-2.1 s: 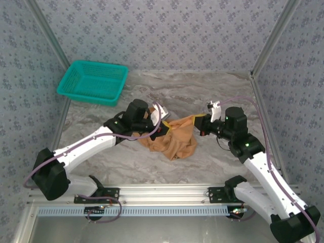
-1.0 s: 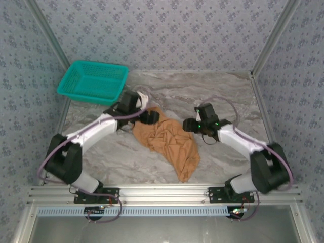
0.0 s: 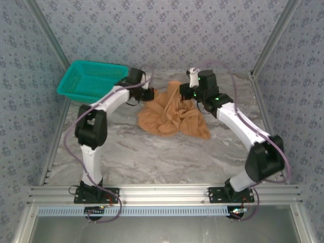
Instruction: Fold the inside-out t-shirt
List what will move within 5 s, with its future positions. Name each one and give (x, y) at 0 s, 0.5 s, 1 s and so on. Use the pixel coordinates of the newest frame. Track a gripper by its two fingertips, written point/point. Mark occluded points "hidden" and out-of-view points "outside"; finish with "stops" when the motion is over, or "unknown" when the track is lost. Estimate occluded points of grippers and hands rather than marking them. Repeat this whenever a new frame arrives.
orange t-shirt: (172, 114) (158, 114) (157, 119) (156, 122) (157, 124) stops
robot's left gripper: (153, 97)/(153, 97) (139, 113)/(140, 113) (142, 134)/(151, 136) (160, 133)/(169, 138) (175, 130)/(175, 130) (168, 129)/(168, 129) (165, 130)/(165, 130) (150, 128)/(160, 132) (166, 125)/(173, 127) (173, 125)/(173, 125) (170, 113)/(170, 113)
robot's right gripper: (180, 88)/(180, 88) (188, 134)/(196, 132) (178, 138)/(188, 136) (181, 130)/(181, 130) (190, 116)/(191, 116) (187, 130)/(193, 130) (180, 131)/(181, 131) (182, 130)/(182, 130) (182, 134)/(182, 133) (186, 134)/(187, 133) (181, 141)/(187, 137)

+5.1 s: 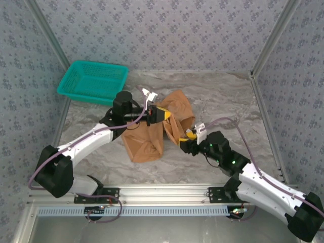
robot's left gripper: (170, 114)/(170, 114) (170, 117)/(170, 117) (170, 118)/(170, 118) (157, 112)/(161, 113) (162, 123)/(166, 126) (166, 122)/(171, 123) (174, 119)/(175, 119) (169, 117)/(169, 117) (170, 117)/(170, 117) (170, 117)/(170, 117) (160, 108)/(160, 108)
robot's right gripper: (179, 140)/(187, 135) (171, 136)/(180, 128) (170, 130)/(173, 128) (176, 124)/(177, 123) (177, 118)/(177, 118) (179, 118)/(179, 118) (180, 118)/(180, 118) (188, 113)/(189, 113) (184, 125)/(188, 122) (176, 125)/(180, 122) (185, 117)/(185, 117)

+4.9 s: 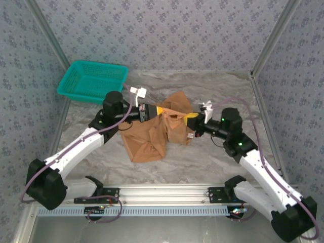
robot's left gripper: (162, 110)/(162, 110) (157, 110)/(159, 110) (159, 125)/(165, 129) (167, 126)/(171, 129) (172, 120)/(172, 120) (167, 121)/(167, 121) (167, 122)/(167, 122) (167, 123)/(167, 123) (167, 123)/(167, 123) (163, 120)/(163, 120) (162, 122)/(162, 122)
robot's right gripper: (184, 118)/(184, 117) (182, 117)/(182, 117) (183, 114)/(183, 114) (184, 113)/(184, 113) (187, 114)/(187, 113) (190, 121)/(193, 121) (177, 128)/(181, 125) (174, 127)/(178, 124) (177, 122)/(177, 122) (185, 119)/(185, 119) (186, 120)/(186, 120)

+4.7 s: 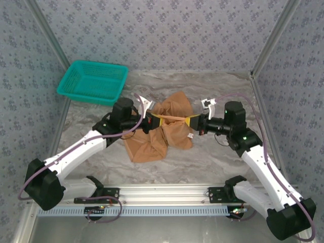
robot's left gripper: (162, 119)/(162, 119) (160, 125)/(161, 125) (153, 122)/(163, 129) (164, 116)/(174, 132) (177, 117)/(179, 123) (173, 119)/(173, 119) (173, 126)/(173, 126) (173, 127)/(173, 127) (173, 125)/(173, 128) (144, 131)/(154, 135) (135, 144)/(145, 145)
robot's right gripper: (186, 120)/(186, 120) (183, 122)/(183, 122) (180, 122)/(180, 122) (181, 120)/(181, 120) (181, 119)/(181, 119) (184, 118)/(187, 117) (176, 123)/(179, 116) (172, 125)/(173, 120) (173, 123)/(173, 122) (199, 103)/(199, 103) (200, 105)/(200, 105)

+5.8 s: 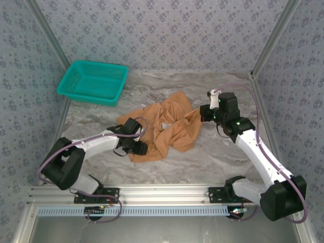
orange t-shirt: (161, 127) (161, 127) (161, 128) (171, 121) (176, 118) (177, 120) (178, 123) (179, 89) (180, 94) (179, 106) (179, 116)
robot's left gripper: (137, 150)/(145, 152) (137, 153)/(143, 154) (139, 156)/(141, 156) (140, 156)/(140, 156) (109, 90)/(109, 90) (88, 81)/(88, 81) (90, 67)/(90, 67) (94, 56)/(94, 56) (64, 75)/(64, 75) (92, 61)/(92, 61) (120, 74)/(125, 73)
robot's right gripper: (201, 108)/(202, 108) (201, 108)/(202, 108) (202, 109)/(202, 109) (202, 109)/(202, 109) (243, 70)/(243, 70) (276, 60)/(276, 60) (286, 41)/(287, 41) (264, 27)/(264, 27) (305, 52)/(306, 52) (273, 26)/(274, 26) (210, 48)/(215, 47)

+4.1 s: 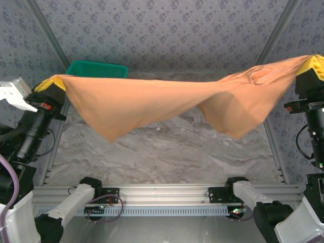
orange t-shirt: (180, 97) (179, 108) (179, 118) (179, 129) (179, 129) (179, 129) (178, 125) (176, 119) stops
robot's left gripper: (60, 76)/(60, 76) (102, 59)/(102, 59) (121, 79)/(129, 78) (127, 88)/(137, 84) (138, 117)/(148, 114) (138, 98)/(148, 96) (138, 96)/(148, 94) (139, 90)/(149, 87) (134, 105)/(146, 102) (128, 125)/(140, 122) (126, 126)/(139, 124)
robot's right gripper: (312, 55)/(312, 55) (257, 23)/(258, 23) (201, 56)/(211, 55) (198, 82)/(210, 83) (193, 112)/(203, 113) (195, 94)/(205, 97) (194, 88)/(201, 92) (192, 83)/(201, 87) (195, 128)/(207, 131) (202, 170)/(212, 172) (204, 173)/(208, 175)

